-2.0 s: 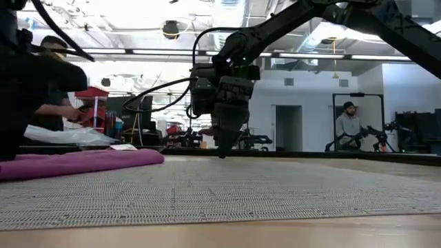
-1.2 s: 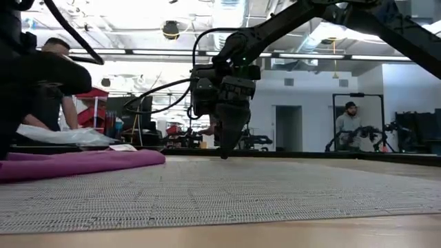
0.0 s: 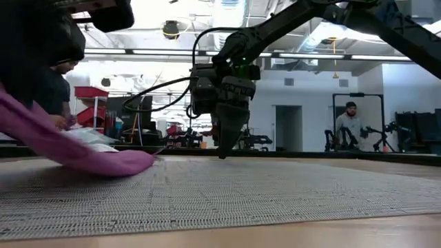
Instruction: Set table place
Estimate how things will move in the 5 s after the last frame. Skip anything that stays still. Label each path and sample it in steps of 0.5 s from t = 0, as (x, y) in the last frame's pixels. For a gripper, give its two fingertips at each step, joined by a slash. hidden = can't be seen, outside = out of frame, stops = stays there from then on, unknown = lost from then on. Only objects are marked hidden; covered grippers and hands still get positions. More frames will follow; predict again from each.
grey woven placemat: (205, 191) (205, 191) (205, 191) (205, 189) (205, 188) (205, 183) (220, 177) (234, 179) (235, 182) stops
purple cloth napkin: (63, 146) (60, 153) (59, 162) (67, 167) (74, 172) (86, 173) (123, 169) (139, 169) (131, 170) (123, 171) (123, 171)
left gripper: (25, 107)/(30, 108) (29, 104)/(35, 105) (34, 101)/(41, 101) (27, 112)/(48, 109) (20, 124)/(54, 118) (28, 132)/(64, 123) (45, 132)/(71, 125) (68, 127)/(92, 124) (111, 128)/(128, 128) (160, 134)/(167, 136) (149, 160)/(154, 161)
right gripper: (220, 158)/(223, 158) (222, 158)/(225, 158) (224, 158)/(227, 158) (226, 160)/(229, 160) (228, 162)/(231, 162) (233, 163)/(236, 163) (254, 163)/(257, 163) (276, 163)/(280, 163) (281, 164)/(285, 164) stops

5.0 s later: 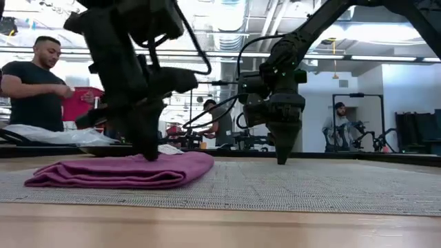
grey woven placemat: (233, 183) (226, 182) (226, 182) (226, 181) (233, 180) (241, 181) (241, 181) (241, 181) (241, 181) (234, 182) (222, 184)
purple cloth napkin: (123, 171) (107, 172) (80, 173) (77, 171) (79, 168) (83, 167) (83, 167) (83, 167) (83, 167) (76, 167) (66, 167)
left gripper: (149, 160)/(154, 161) (122, 161)/(130, 161) (94, 161)/(103, 161) (92, 161)/(101, 161) (125, 128)/(130, 128) (103, 92)/(107, 92) (102, 135)/(107, 136) (97, 144)/(102, 145) (92, 153)/(97, 154) (81, 152)/(88, 152) (83, 143)/(89, 143)
right gripper: (279, 165)/(283, 165) (273, 164)/(277, 164) (273, 164)/(277, 164) (273, 164)/(277, 164) (276, 165)/(280, 165) (263, 136)/(267, 136) (260, 110)/(264, 110) (279, 134)/(282, 134) (297, 158)/(300, 158) (286, 164)/(289, 164) (262, 146)/(265, 146)

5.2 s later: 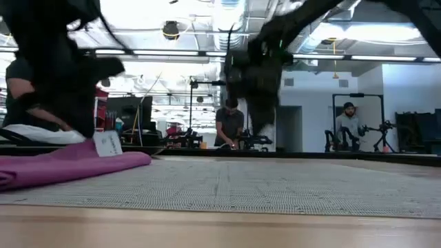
dark round plate: (123, 151) (123, 151) (123, 151) (123, 151) (123, 151) (123, 151) (125, 151) (138, 150) (152, 152) (176, 148) (191, 138)
left gripper: (87, 137)/(92, 137) (105, 90)/(110, 88) (95, 107)/(101, 103) (85, 125)/(93, 118) (76, 134)/(84, 130) (75, 144)/(84, 143) (85, 147)/(94, 146) (101, 148)/(107, 147) (110, 148)/(114, 146) (135, 141)/(137, 138) (152, 130)/(155, 125)
right gripper: (254, 135)/(257, 135) (223, 81)/(225, 78) (203, 99)/(202, 93) (183, 117)/(180, 108) (182, 121)/(178, 110) (182, 118)/(177, 107) (181, 111)/(177, 100) (179, 104)/(176, 97) (198, 88)/(197, 85) (230, 96)/(232, 94) (241, 106)/(243, 105)

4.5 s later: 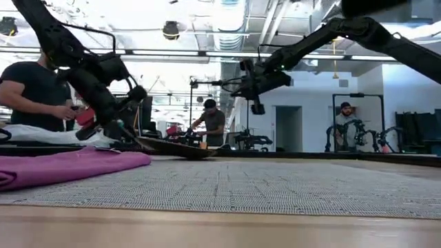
dark round plate: (176, 148) (191, 138) (205, 126) (215, 124) (219, 120) (226, 122) (246, 149) (230, 161) stops
left gripper: (135, 141)/(137, 138) (152, 130)/(155, 125) (163, 117)/(165, 112) (164, 110)/(164, 103) (162, 102)/(161, 92) (163, 97)/(162, 86) (177, 95)/(179, 90) (173, 104)/(177, 101) (182, 107)/(187, 106) (190, 99)/(192, 96) (190, 99)/(192, 96)
right gripper: (230, 96)/(232, 94) (241, 106)/(243, 105) (250, 114)/(252, 113) (260, 117)/(262, 117) (263, 118)/(265, 118) (264, 119)/(267, 119) (264, 119)/(267, 119) (266, 117)/(269, 117) (289, 108)/(294, 108) (367, 114)/(373, 114) outside

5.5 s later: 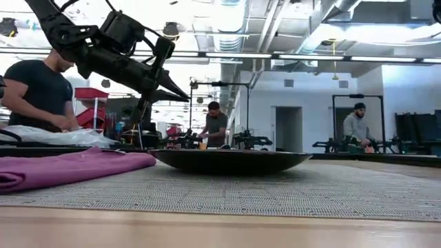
red textured cup: hidden hidden hidden hidden hidden (309, 88) (283, 132) stops
right gripper: outside outside outside outside outside (324, 73)/(329, 74) (296, 121)/(302, 121) (291, 115)/(298, 115) outside outside outside

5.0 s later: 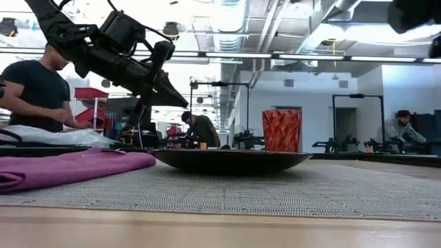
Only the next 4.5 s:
thin dark utensil: hidden hidden hidden hidden hidden hidden (409, 176) (397, 179) stops

